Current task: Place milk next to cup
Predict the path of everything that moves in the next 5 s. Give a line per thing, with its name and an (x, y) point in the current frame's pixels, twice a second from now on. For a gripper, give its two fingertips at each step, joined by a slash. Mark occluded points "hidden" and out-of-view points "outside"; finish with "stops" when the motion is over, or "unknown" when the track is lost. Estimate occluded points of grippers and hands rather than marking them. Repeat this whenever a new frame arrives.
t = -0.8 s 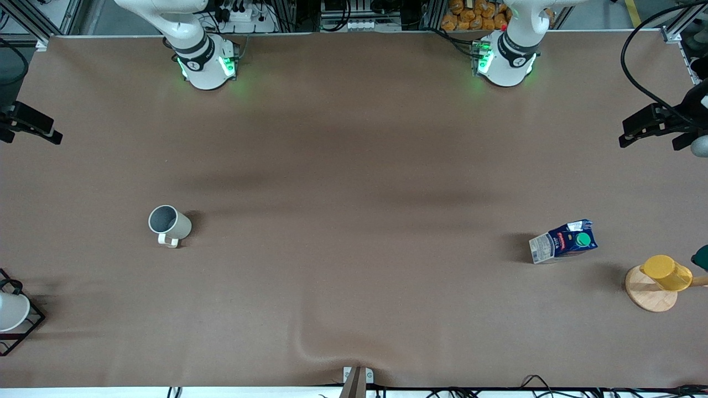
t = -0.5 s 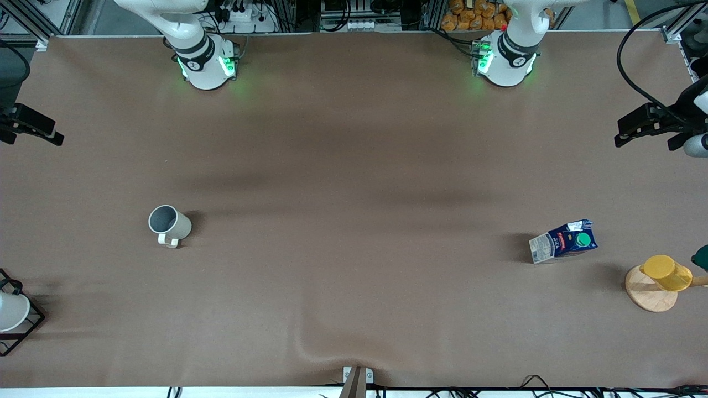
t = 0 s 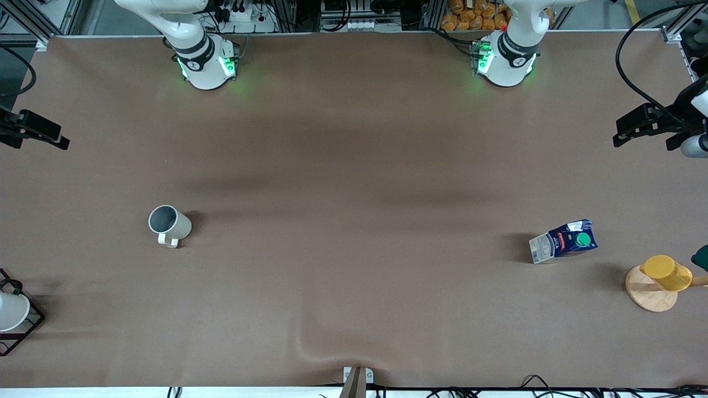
grey cup with handle: (169, 226) (169, 226) (169, 226) (169, 226) (169, 226) (169, 226) (169, 226) (168, 227) (197, 228) (238, 228) (317, 215)
blue and white milk carton: (563, 241) (563, 241) (563, 241) (563, 241) (563, 241) (563, 241) (564, 241) (572, 241) (581, 227) (589, 211) (590, 211)
robot's left gripper: (616, 144)/(665, 146) (622, 151)/(667, 152) (610, 186)/(651, 186) (590, 227)/(627, 226) (570, 240)/(605, 239) (557, 240)/(590, 238) (558, 240)/(583, 239) (570, 242)/(589, 241) (585, 224)/(605, 223) (590, 210)/(611, 208) (592, 209)/(612, 208)
robot's right gripper: (23, 144)/(66, 145) (42, 158)/(83, 159) (69, 183)/(105, 185) (94, 213)/(126, 216) (116, 224)/(146, 227) (130, 222)/(159, 224) (135, 220)/(163, 222) (148, 222)/(157, 223) (154, 229)/(156, 229) (217, 228)/(219, 228) (314, 215)/(315, 213)

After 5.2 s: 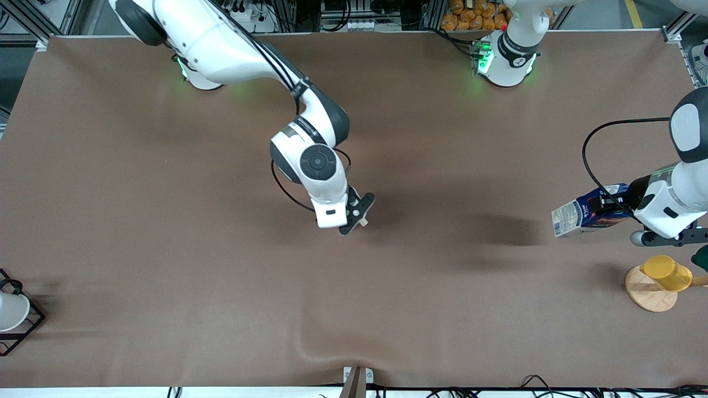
blue and white milk carton: (591, 211) (581, 209) (520, 194) (459, 179) (398, 164) (365, 168) (356, 176) hidden hidden (351, 181) (351, 181)
robot's left gripper: (592, 209)/(612, 207) (586, 209)/(606, 207) (554, 202)/(574, 199) (447, 166)/(466, 162) (391, 152)/(408, 151) (355, 156)/(371, 156) (348, 172)/(363, 171) (344, 178)/(361, 177) (334, 182)/(366, 180) (360, 166)/(397, 160) (479, 171)/(521, 162)
robot's right gripper: (337, 213)/(338, 212) (334, 224)/(342, 215) (314, 226)/(339, 202) (228, 247)/(262, 234) (129, 259)/(167, 248) (81, 223)/(121, 218) (51, 157)/(95, 158) (43, 135)/(86, 137) (26, 133)/(70, 133) (16, 132)/(62, 132) (19, 133)/(65, 133)

